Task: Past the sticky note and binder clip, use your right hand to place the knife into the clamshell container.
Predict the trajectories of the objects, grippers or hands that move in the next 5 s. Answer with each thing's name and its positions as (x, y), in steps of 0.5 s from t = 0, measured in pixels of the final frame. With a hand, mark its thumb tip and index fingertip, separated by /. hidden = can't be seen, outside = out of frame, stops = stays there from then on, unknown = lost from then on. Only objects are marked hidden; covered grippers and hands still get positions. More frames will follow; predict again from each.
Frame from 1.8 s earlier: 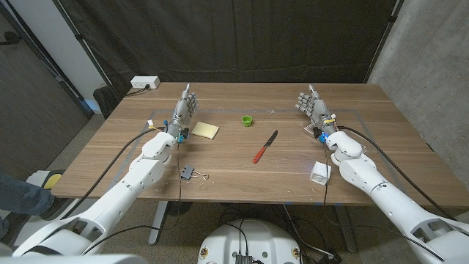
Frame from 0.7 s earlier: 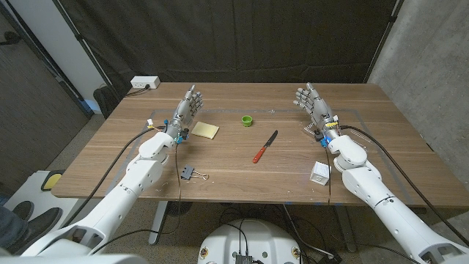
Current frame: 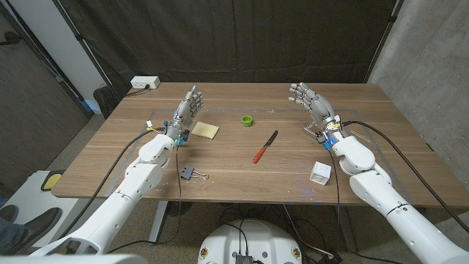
right robot hand: (300, 83)/(292, 84) (286, 90)/(283, 85) (274, 95)/(275, 85) (270, 98)/(270, 87) (268, 103)/(266, 91) (265, 107)/(263, 93) (265, 110)/(261, 96) (264, 114)/(259, 101) (264, 121)/(257, 108) (264, 127)/(255, 115) (263, 134)/(253, 122)

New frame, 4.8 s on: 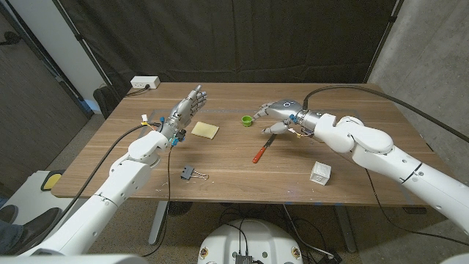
right robot hand: (262, 132)/(252, 120) (263, 137)/(253, 126) (264, 142)/(254, 131) (265, 146)/(256, 136) (267, 149)/(258, 141) (267, 152)/(257, 145) (266, 153)/(258, 147) (265, 152)/(258, 147) (263, 149)/(258, 146) stops

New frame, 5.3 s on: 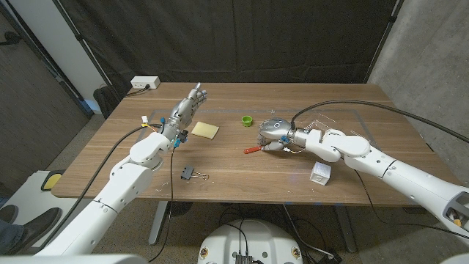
red-handled knife: (263, 147) (266, 142) (270, 135) (280, 127) (291, 120) (306, 114) (320, 114) (326, 121) (327, 124) (328, 128) (323, 129)
right robot hand: (261, 149)/(259, 144) (264, 143)/(261, 139) (269, 137)/(266, 133) (278, 128)/(277, 124) (290, 121)/(288, 116) (303, 116)/(302, 111) (318, 115)/(316, 111) (324, 122)/(321, 117) (325, 125)/(322, 120) (325, 128)/(322, 123) (321, 130)/(317, 123)

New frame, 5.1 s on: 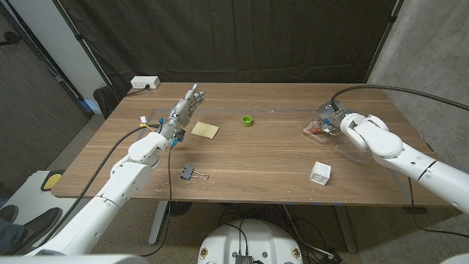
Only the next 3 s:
right robot hand: (320, 130)/(316, 123) (320, 128)/(315, 120) (319, 124)/(315, 114) (317, 117)/(316, 106) (311, 103)/(315, 97) (310, 99)/(312, 93) (312, 89)/(312, 94)

